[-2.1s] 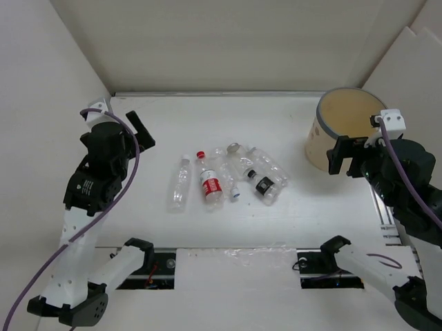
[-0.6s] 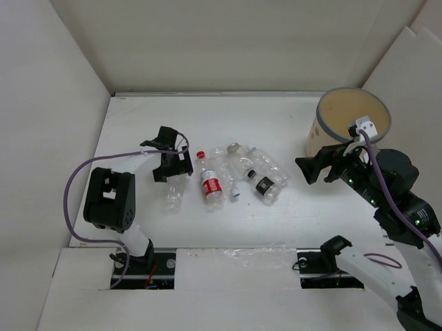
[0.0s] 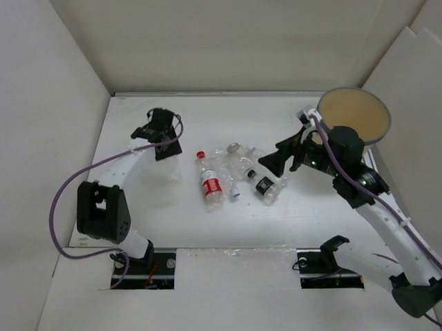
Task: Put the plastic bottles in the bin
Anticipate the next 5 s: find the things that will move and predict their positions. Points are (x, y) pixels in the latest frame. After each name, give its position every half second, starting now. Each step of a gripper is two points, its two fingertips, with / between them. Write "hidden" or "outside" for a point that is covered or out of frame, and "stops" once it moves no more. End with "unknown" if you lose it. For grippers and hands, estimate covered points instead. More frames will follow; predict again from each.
clear bottle with white cap: (168, 156) (204, 101) (217, 101) (215, 97) (238, 92) (318, 76) (362, 97) (344, 136) hidden hidden (343, 137)
bottle with red label and cap: (209, 180) (209, 180) (209, 180) (209, 180) (209, 180) (209, 180) (209, 180) (209, 180) (202, 180) (194, 158) (195, 107)
robot's left gripper: (167, 155)/(176, 153) (210, 92)/(218, 93) (218, 93)/(226, 95) (218, 91)/(226, 92) (213, 93)/(233, 94) (190, 97)/(213, 91) (196, 129)/(219, 121) (196, 157)/(220, 148) (191, 178)/(208, 171) (182, 169)/(189, 165) (194, 91)/(202, 88)
robot's right gripper: (258, 159)/(274, 145) (219, 149)/(227, 133) (207, 138)/(217, 122) (205, 123)/(223, 114) (206, 121)/(213, 117) (301, 93)/(311, 94) (336, 96)/(359, 106) (332, 95)/(358, 104) (311, 100)/(337, 105) (269, 118)/(290, 110) (211, 151)/(222, 135)

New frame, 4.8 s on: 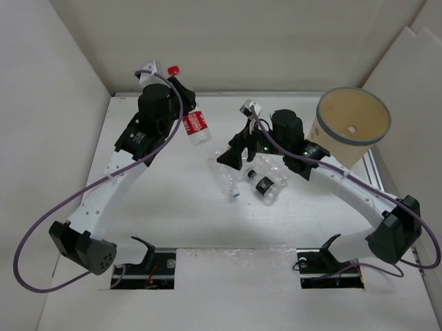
bottle with red label and cap: (190, 108) (207, 105) (211, 102) (325, 78) (356, 98) hidden hidden hidden hidden hidden hidden
clear bottle with blue-white cap: (225, 173) (225, 173) (225, 173) (225, 173) (225, 173) (225, 173) (224, 173) (217, 169) (208, 148) (207, 136) (208, 130)
robot's left gripper: (184, 98)/(192, 94) (206, 96)/(215, 94) (203, 97)/(226, 94) (190, 103)/(214, 96) (199, 126)/(222, 120) (200, 158)/(222, 150) (204, 169)/(224, 160) (207, 162)/(214, 159) (192, 128)/(201, 124) (193, 118)/(202, 114) (186, 117)/(209, 106)
robot's right gripper: (217, 159)/(228, 143) (203, 144)/(214, 127) (198, 137)/(205, 130) (306, 91)/(319, 92) (337, 99)/(361, 106) (324, 95)/(351, 100) (298, 107)/(324, 108) (288, 110)/(313, 108) (222, 161)/(235, 144) (204, 149)/(222, 132) (196, 148)/(208, 137)

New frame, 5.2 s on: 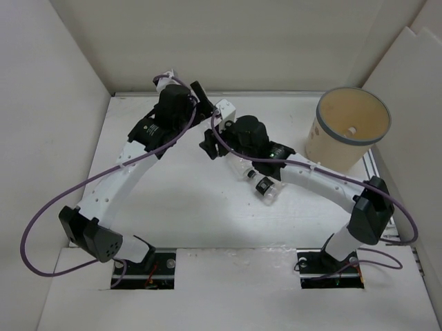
clear bottle with blue-white cap: (209, 129) (292, 102) (351, 101) (346, 133) (343, 137) hidden hidden hidden (340, 137) stops
clear jar with silver lid: (240, 161) (240, 161) (240, 161) (240, 161) (240, 161) (240, 161) (233, 162) (228, 148) (227, 126) (230, 118) (274, 101)
robot's left gripper: (186, 117)/(211, 105) (185, 119)/(210, 107) (190, 129)/(214, 119) (216, 145)/(240, 138) (221, 159)/(242, 148) (224, 160)/(244, 148) (228, 160)/(241, 151) (207, 139)/(222, 131) (216, 121)/(233, 115) (216, 117)/(240, 108) (200, 109)/(224, 97)
robot's right gripper: (201, 142)/(214, 132) (314, 95)/(331, 96) (340, 103)/(366, 109) (344, 103)/(372, 112) (311, 108)/(338, 109) (301, 114)/(327, 113) (297, 115)/(323, 113) (254, 138)/(272, 126) (226, 147)/(242, 132) (221, 140)/(235, 129) (268, 111)/(287, 106)

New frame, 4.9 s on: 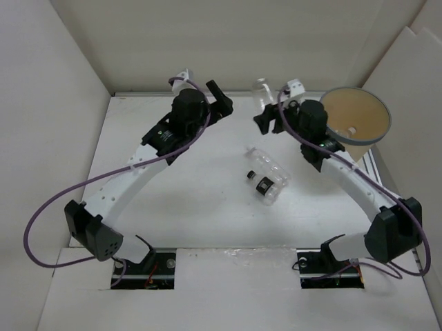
clear jar with silver lid: (265, 101) (347, 96) (343, 131) (343, 132) hidden hidden hidden (343, 132) (343, 132) hidden (343, 132)
small bottle with black label: (263, 185) (263, 185) (263, 185) (263, 185) (263, 186) (254, 186) (243, 161) (247, 122) (262, 115) (317, 107) (334, 122)
robot's left gripper: (206, 112)/(230, 100) (197, 112)/(221, 99) (227, 143)/(250, 133) (242, 171)/(262, 157) (249, 190)/(267, 176) (256, 188)/(264, 182) (231, 154)/(240, 148) (240, 121)/(250, 119) (231, 115)/(256, 108) (228, 123)/(252, 114) (238, 145)/(260, 135)
robot's right gripper: (254, 117)/(272, 110) (328, 104)/(352, 108) (333, 104)/(360, 111) (319, 106)/(346, 110) (316, 110)/(343, 113) (315, 113)/(342, 114) (268, 132)/(286, 120) (234, 148)/(248, 133) (244, 134)/(254, 125) (326, 99)/(353, 101) (340, 98)/(368, 105)

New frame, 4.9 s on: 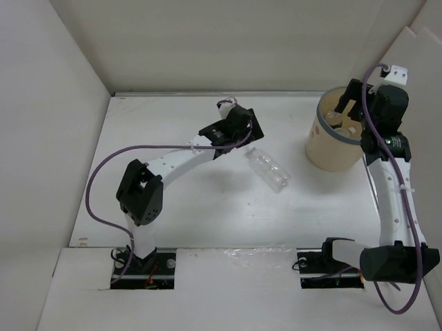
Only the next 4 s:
clear ribbed bottle with white cap: (269, 168) (269, 168) (265, 160) (241, 133) (239, 100) (260, 97) (356, 80) (355, 121) (358, 109)
robot's left gripper: (237, 142)/(260, 133) (247, 160)/(267, 148) (263, 159)/(267, 157) (228, 123)/(235, 119) (227, 107)/(240, 101) (210, 104)/(234, 92) (174, 96)/(198, 80) (172, 102)/(200, 90) (128, 109)/(161, 96)
robot's right gripper: (342, 97)/(370, 104) (319, 106)/(346, 109) (317, 107)/(343, 110) (259, 128)/(278, 117) (231, 135)/(244, 124) (260, 115)/(272, 109) (337, 94)/(360, 97) (330, 97)/(358, 100) (320, 113)/(353, 109)

